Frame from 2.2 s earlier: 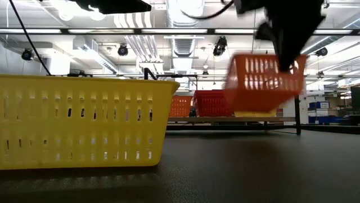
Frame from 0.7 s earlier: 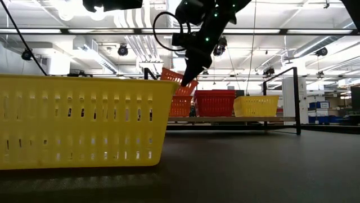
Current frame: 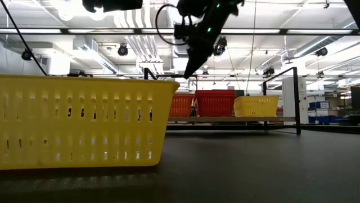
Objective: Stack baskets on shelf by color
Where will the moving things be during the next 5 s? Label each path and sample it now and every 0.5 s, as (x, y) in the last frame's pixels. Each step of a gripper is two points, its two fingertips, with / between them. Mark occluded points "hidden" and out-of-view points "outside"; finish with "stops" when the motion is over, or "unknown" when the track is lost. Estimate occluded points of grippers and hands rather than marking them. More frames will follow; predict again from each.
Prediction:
left gripper: (143, 6)/(142, 8) (157, 11)/(155, 14) (184, 28)/(182, 32) (187, 92)/(185, 92) (180, 99)/(178, 99) (189, 85)/(187, 86) (187, 89)/(185, 90) (188, 64)/(187, 65) (188, 50)/(187, 52) (182, 43)/(181, 45) (150, 47)/(152, 43)
right gripper: (185, 79)/(187, 78) (203, 63)/(205, 64) (218, 47)/(221, 49) (232, 45)/(235, 47) (233, 48)/(236, 50) (234, 49)/(236, 51) (237, 53)/(240, 55) (242, 55)/(245, 58) (266, 61)/(269, 62) (283, 62)/(286, 63) (263, 54)/(267, 56)

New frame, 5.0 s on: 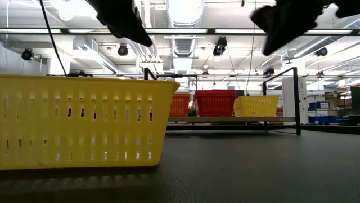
yellow plastic basket: (80, 121) (80, 121) (80, 121) (72, 121) (118, 109) (209, 47) (241, 37) (248, 79) (253, 87) (257, 95) (257, 100)
left gripper: (150, 47)/(152, 43) (154, 41)/(156, 38) (155, 33)/(157, 30) (154, 31)/(156, 29) (152, 20)/(154, 17) (148, 10)/(150, 7) (149, 10)/(151, 7) (148, 12)/(150, 9) (148, 15)/(149, 12) stops
right gripper: (263, 54)/(267, 56) (198, 42)/(216, 49) (156, 83)/(184, 96) (155, 107)/(167, 114) (177, 89)/(182, 92) (237, 6)/(243, 10) (237, 23)/(238, 25) (244, 67)/(245, 69) (250, 78)/(252, 80) (253, 83)/(254, 85) (248, 78)/(250, 80)

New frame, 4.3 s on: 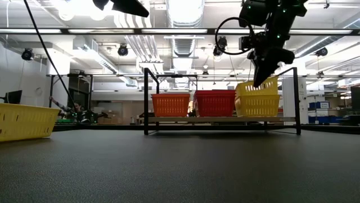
yellow plastic basket: (256, 92) (257, 98) (257, 104) stops
right gripper: (254, 85)/(256, 87) (250, 80)/(252, 82) (246, 76)/(248, 77) (266, 89)/(268, 89) (273, 90)/(276, 90) (248, 84)/(251, 85) (242, 87)/(245, 88) (240, 92)/(242, 92) (237, 97)/(240, 97) (233, 95)/(236, 95) (227, 74)/(230, 75)

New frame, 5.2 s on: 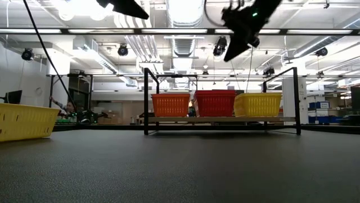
yellow plastic basket: (21, 122) (21, 122) (21, 122) (21, 122) (20, 122) (17, 122) (14, 122) (14, 122) (14, 122) (33, 113) (81, 91)
left gripper: (147, 19)/(149, 16) (145, 38)/(148, 35) (147, 53)/(150, 50) (66, 71)/(70, 70) (25, 91)/(32, 91) (26, 111)/(35, 113) (29, 117)/(40, 120) (26, 96)/(33, 96) (17, 108)/(17, 107) (41, 103)/(35, 102) (78, 82)/(77, 78)
right gripper: (224, 60)/(227, 62) (230, 42)/(233, 45) (234, 37)/(236, 40) (235, 37)/(237, 40) (236, 39)/(238, 42) (237, 43)/(239, 46) (240, 48)/(242, 51) (245, 56)/(248, 60) (246, 58)/(248, 61) (242, 52)/(247, 58) (233, 43)/(245, 53)

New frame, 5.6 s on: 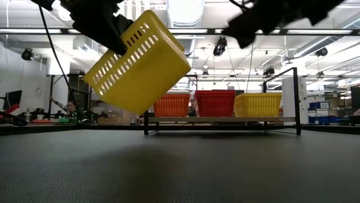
yellow plastic basket: (138, 64) (137, 77) (139, 75) (144, 73) (162, 76) (195, 62) (222, 55) (242, 58) (254, 87) (255, 95) (256, 101)
left gripper: (123, 55)/(128, 50) (118, 70)/(123, 64) (116, 71)/(122, 64) (117, 67)/(126, 62) (116, 55)/(132, 56) (136, 34)/(139, 29) (139, 27)/(142, 22) (141, 26)/(143, 22) (142, 27)/(145, 23) (143, 26)/(145, 23) (136, 34)/(138, 31)
right gripper: (222, 33)/(242, 47) (177, 22)/(192, 39) (157, 31)/(183, 51) (161, 36)/(165, 47) (174, 45)/(179, 52) (203, 36)/(207, 42) (223, 38)/(226, 42) (239, 47)/(241, 51) (249, 77)/(250, 80) (249, 83)/(251, 86) (249, 73)/(251, 76)

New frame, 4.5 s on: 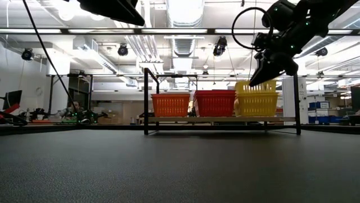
yellow plastic basket: (255, 95) (256, 101) stops
left gripper: (143, 26)/(145, 23) (136, 34)/(138, 31) (135, 34)/(138, 31) (135, 33)/(137, 30) (134, 33)/(137, 30) (134, 33)/(137, 30) (135, 33)/(137, 30) (137, 28)/(139, 25) (141, 20)/(143, 16) stops
right gripper: (249, 83)/(251, 86) (249, 73)/(251, 76) (243, 77)/(246, 79) (237, 81)/(240, 83) (245, 85)/(247, 87) (267, 91)/(270, 92) (260, 85)/(263, 86) (239, 70)/(248, 70) (261, 56)/(284, 52) (319, 47)/(349, 39) outside

